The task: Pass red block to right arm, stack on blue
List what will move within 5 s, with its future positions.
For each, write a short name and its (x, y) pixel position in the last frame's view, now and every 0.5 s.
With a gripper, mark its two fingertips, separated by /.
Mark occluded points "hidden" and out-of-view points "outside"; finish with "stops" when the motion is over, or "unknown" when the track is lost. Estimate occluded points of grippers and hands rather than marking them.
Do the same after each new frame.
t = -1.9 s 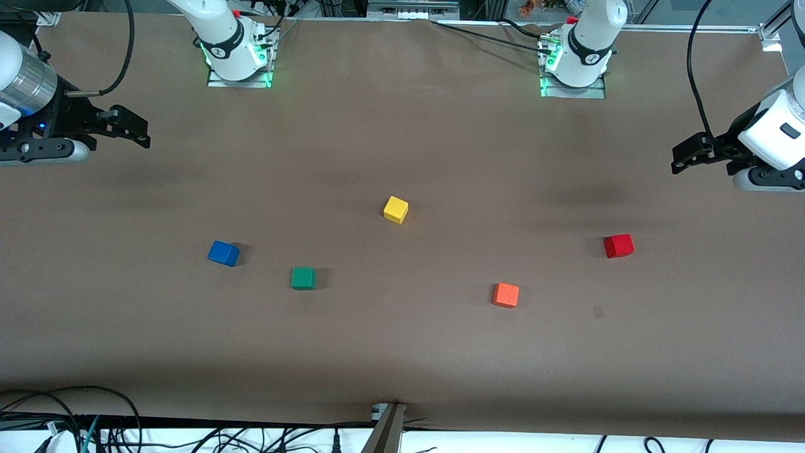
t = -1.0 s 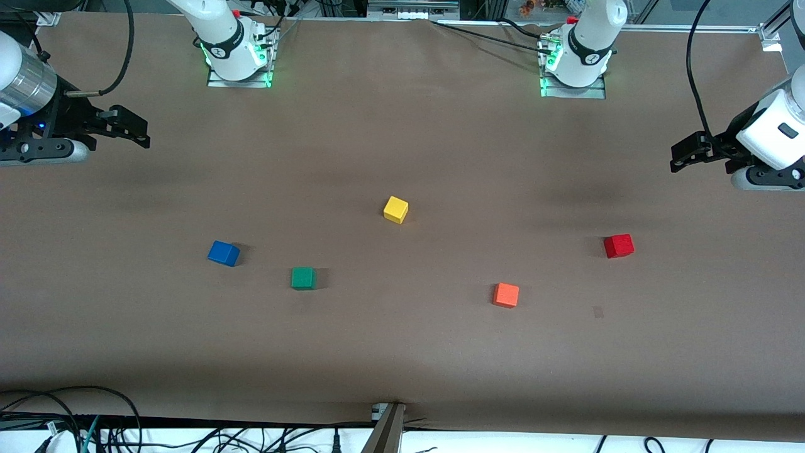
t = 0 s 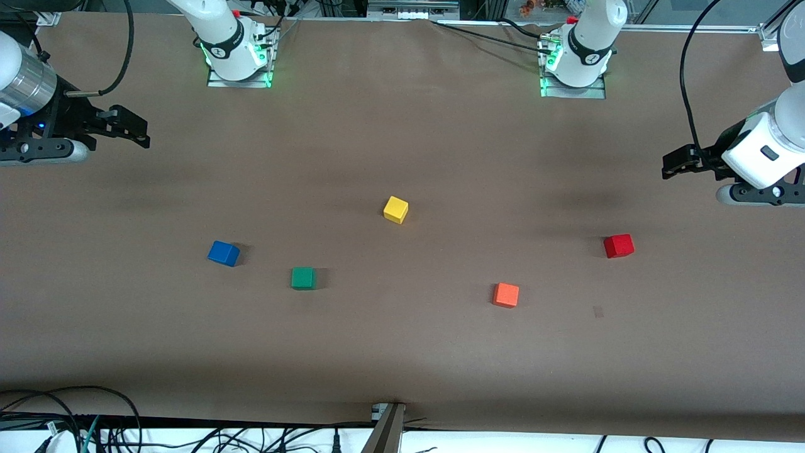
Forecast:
red block: (619, 245) (619, 245) (619, 245) (619, 245) (619, 245) (619, 245) (619, 245) (624, 248) (617, 251) (594, 247) (564, 237)
robot's left gripper: (665, 173)/(714, 175) (667, 174)/(715, 175) (656, 185)/(702, 186) (625, 218)/(664, 216) (611, 239)/(645, 236) (605, 245)/(637, 242) (608, 245)/(628, 244) (613, 243)/(632, 244) (611, 244)/(632, 252) (588, 237)/(608, 249) (549, 222)/(568, 237)

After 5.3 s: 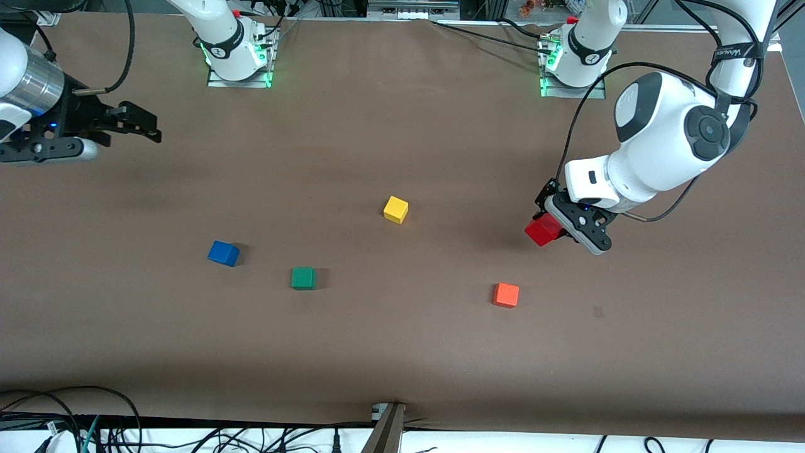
red block: (543, 229) (519, 217) (483, 199) (430, 178) (387, 168) (376, 171) (375, 173) (375, 174) (375, 175) (373, 174) (339, 189)
robot's left gripper: (536, 217)/(554, 234) (524, 211)/(533, 232) (488, 187)/(487, 211) (433, 165)/(427, 191) (388, 153)/(382, 180) (378, 158)/(373, 185) (378, 159)/(373, 186) (378, 160)/(373, 187) (382, 160)/(376, 193) (434, 184)/(428, 232) (562, 183)/(550, 229)
robot's right gripper: (113, 141)/(159, 137) (180, 147)/(214, 139) (266, 157)/(285, 152) (323, 164)/(328, 176) (357, 169)/(356, 185) (369, 156)/(370, 170) (372, 163)/(372, 177) (384, 166)/(385, 172) (384, 166)/(385, 173) (381, 166)/(385, 171) (342, 187)/(356, 188)

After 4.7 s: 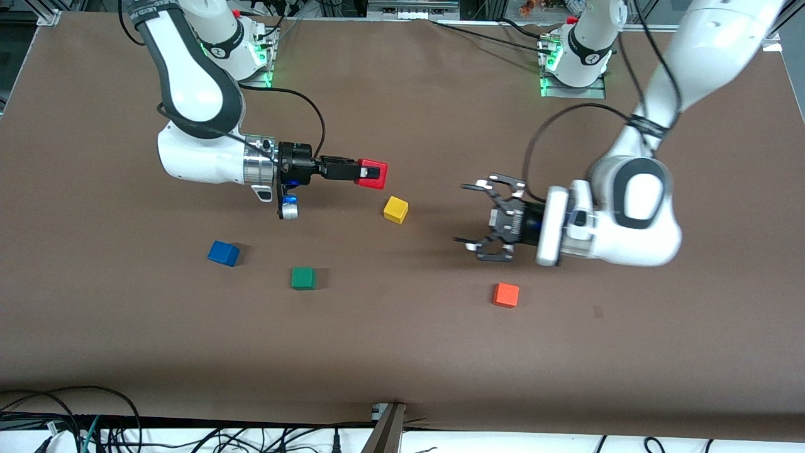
red block: (371, 174) (322, 197) (233, 226) (222, 234) (217, 241) (213, 248) stops
robot's left gripper: (467, 188)/(459, 236) (610, 186)/(602, 231) (710, 178)/(728, 221) (717, 161)/(759, 195) (703, 161)/(745, 196) (688, 160)/(729, 196) (658, 142)/(708, 167) (666, 141)/(717, 153) (666, 146)/(716, 155) (662, 146)/(712, 155) (658, 146)/(708, 155)
robot's right gripper: (375, 169)/(382, 172) (318, 195)/(334, 195) (225, 223)/(246, 221) (207, 246)/(228, 244) (203, 247)/(224, 246) (203, 248)/(224, 246) (193, 248)/(228, 246) (155, 200)/(196, 201) (82, 159)/(133, 162) (76, 162)/(127, 167) (51, 156)/(100, 164)

